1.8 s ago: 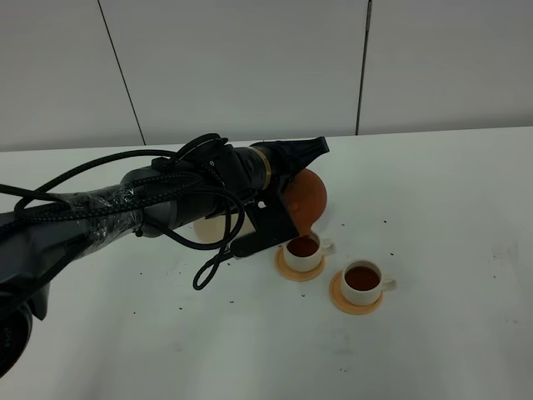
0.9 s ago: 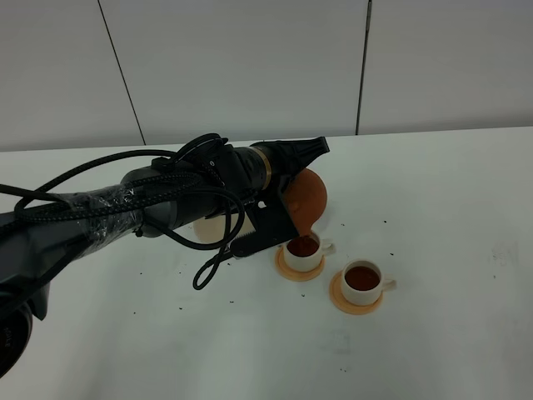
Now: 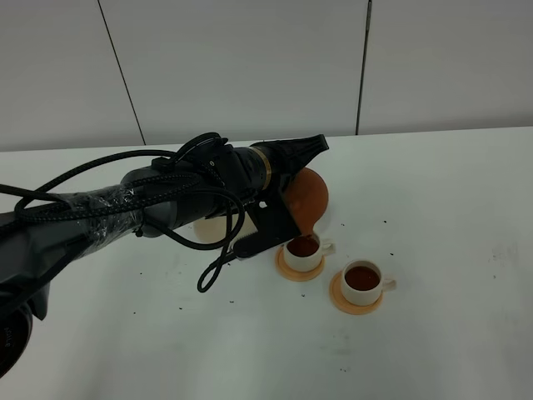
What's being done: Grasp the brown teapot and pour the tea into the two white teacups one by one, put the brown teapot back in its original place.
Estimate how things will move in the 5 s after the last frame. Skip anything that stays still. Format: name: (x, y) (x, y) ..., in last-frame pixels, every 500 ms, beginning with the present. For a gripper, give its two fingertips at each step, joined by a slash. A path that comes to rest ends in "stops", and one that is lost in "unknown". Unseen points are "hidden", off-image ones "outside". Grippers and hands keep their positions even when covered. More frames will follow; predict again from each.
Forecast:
brown teapot: (301, 197) (299, 192) (296, 175) (274, 207) (253, 238) (258, 250) (255, 254) (258, 256) (253, 240) (225, 200) (220, 201)
black robot gripper: (282, 178)/(289, 172) (278, 176)/(283, 168) (263, 173)/(266, 164) (242, 207)/(245, 207) (220, 242)/(224, 249) (222, 255)/(227, 263) (220, 259)/(225, 267) (222, 262)/(227, 269) (218, 250)/(224, 256) (200, 228)/(209, 232) (200, 233)/(210, 234)

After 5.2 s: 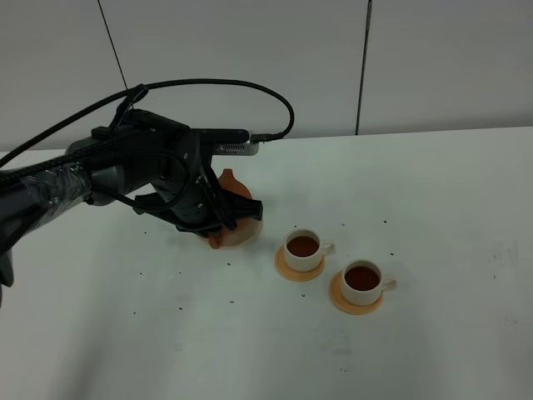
brown teapot: (224, 207) (217, 210) (223, 213) (224, 219) (225, 221) stops
black robot gripper: (207, 237)/(217, 238) (204, 239)/(214, 240) (210, 241)/(220, 242) (208, 246)/(219, 247) (202, 250)/(223, 251) (196, 253)/(230, 255) (173, 251)/(209, 255) (103, 316)/(144, 325) (61, 355)/(105, 367) outside outside

